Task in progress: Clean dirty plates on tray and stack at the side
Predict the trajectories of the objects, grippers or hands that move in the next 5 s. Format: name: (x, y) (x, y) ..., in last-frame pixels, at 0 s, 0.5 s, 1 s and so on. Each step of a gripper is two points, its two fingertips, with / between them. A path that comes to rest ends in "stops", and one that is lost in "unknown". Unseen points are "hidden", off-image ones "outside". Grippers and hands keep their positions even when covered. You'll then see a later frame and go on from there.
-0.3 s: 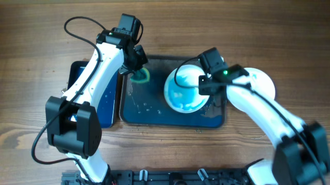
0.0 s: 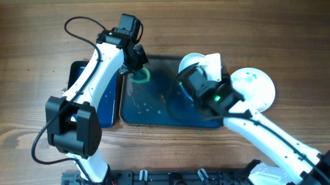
white plate with blue smears: (193, 77) (189, 79) (185, 80) (194, 83) (254, 89) (252, 89) stops
green sponge: (140, 76) (140, 76) (140, 76) (140, 76) (140, 76) (121, 83) (102, 90) (95, 93) stops
robot's left gripper: (138, 66)/(139, 66) (138, 66)/(139, 66) (138, 66)/(139, 66) (138, 66)/(139, 66) (138, 67)/(138, 67) (98, 76)/(98, 76) (84, 94)/(107, 86) (85, 67)/(110, 58) stops
robot's right gripper: (221, 76)/(221, 76) (215, 63)/(215, 63) (209, 68)/(209, 68) (217, 76)/(217, 76) (279, 101)/(279, 101) (249, 75)/(269, 88) (234, 77)/(257, 85) (259, 77)/(291, 81) (259, 74)/(293, 74) (229, 97)/(257, 90) (228, 98)/(255, 92)

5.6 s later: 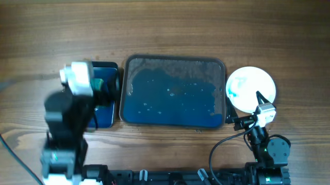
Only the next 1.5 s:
robot's left gripper: (87, 69)/(117, 72) (96, 99)/(122, 102) (93, 98)/(120, 101) (93, 98)/(120, 101)

